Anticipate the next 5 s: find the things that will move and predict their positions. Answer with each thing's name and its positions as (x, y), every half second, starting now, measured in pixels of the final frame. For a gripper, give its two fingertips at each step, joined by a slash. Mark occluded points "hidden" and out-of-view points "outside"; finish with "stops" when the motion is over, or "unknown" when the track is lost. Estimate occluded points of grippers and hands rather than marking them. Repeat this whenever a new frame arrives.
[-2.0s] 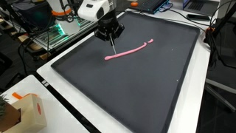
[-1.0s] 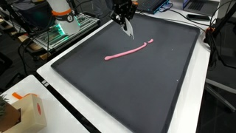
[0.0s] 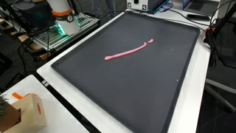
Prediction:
white dough scraper: (137, 2) (137, 4) (137, 20) (137, 39) (138, 43) (142, 45) (142, 46) (141, 46) (140, 45) (139, 45) (144, 47)
gripper: (137, 3)/(137, 3) (136, 5)/(137, 4) (137, 28)/(138, 27) (137, 43)/(137, 43) (136, 45)/(137, 45) (141, 47)/(141, 47) (142, 48)/(142, 47) (140, 48)/(141, 48) (138, 48)/(138, 47) (137, 47)/(138, 47) (142, 48)/(142, 48)

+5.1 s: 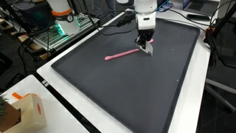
white dough scraper: (145, 47) (146, 48) (145, 48) (146, 45) (148, 41) (151, 32) (151, 25) (152, 21) (154, 18) (157, 15) (160, 12)
gripper: (144, 49)/(144, 48) (145, 49)/(145, 49) (144, 49)/(145, 49) (144, 49)/(144, 48) (148, 42)/(149, 42) (151, 36)/(152, 35) (150, 26)/(150, 26) (151, 25)/(151, 25) (152, 12)/(152, 12) (154, 9)/(154, 9) (159, 15)/(159, 15)

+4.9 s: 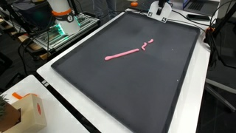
white dough scraper: (160, 12) (163, 14) (166, 15) (170, 15) (170, 17) (166, 20) (157, 28) (146, 34) (133, 39) (123, 44) (119, 44)
gripper: (159, 15)/(159, 15) (162, 17)/(162, 17) (166, 18)/(166, 18) (169, 18)/(169, 18) (169, 20)/(170, 20) (166, 22)/(166, 22) (157, 30)/(158, 30) (144, 34)/(144, 34) (131, 40)/(131, 39) (120, 45)/(120, 45) (113, 48)/(114, 48)

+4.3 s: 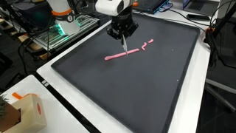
white dough scraper: (124, 44) (121, 44) (117, 45) (118, 42) (127, 35) (134, 27) (140, 19) (145, 13) (148, 14) (151, 15) (152, 15)
gripper: (123, 44)/(123, 44) (115, 48)/(115, 48) (111, 48)/(112, 48) (116, 43)/(117, 42) (125, 36)/(125, 36) (132, 29)/(133, 29) (139, 21)/(139, 21) (144, 16)/(144, 16) (147, 17)/(148, 17) (150, 19)/(150, 19) (151, 18)/(151, 18)

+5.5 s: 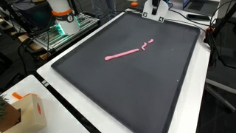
white dough scraper: (155, 10) (152, 5) (148, 3) (144, 1) (143, 3) (139, 16) (134, 33) (131, 42) (130, 45) (130, 46) (134, 48)
gripper: (154, 15)/(154, 14) (151, 10)/(151, 10) (144, 2)/(144, 2) (143, 0)/outside (143, 0)/outside (137, 19)/(138, 19) (133, 36)/(133, 36) (131, 44)/(131, 43) (129, 48)/(129, 48) (129, 48)/(130, 48) (134, 50)/(134, 49)

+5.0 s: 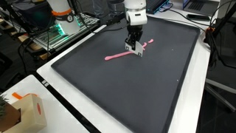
white dough scraper: (134, 48) (135, 49) (134, 49) (134, 49) (132, 48) (130, 48) (130, 48) (131, 49) (132, 49) (131, 46) (131, 36)
pink dough rope: (122, 54) (122, 54) (122, 54) (122, 54) (122, 54) (122, 54) (122, 54) (120, 55) (117, 56) stops
gripper: (134, 50)/(134, 49) (134, 51)/(134, 50) (133, 51)/(133, 51) (132, 51)/(133, 51) (130, 51)/(130, 50) (128, 50)/(128, 50) (128, 50)/(129, 49) (130, 50)/(130, 49) (130, 51)/(131, 51) (131, 48)/(131, 47) (131, 39)/(131, 39)

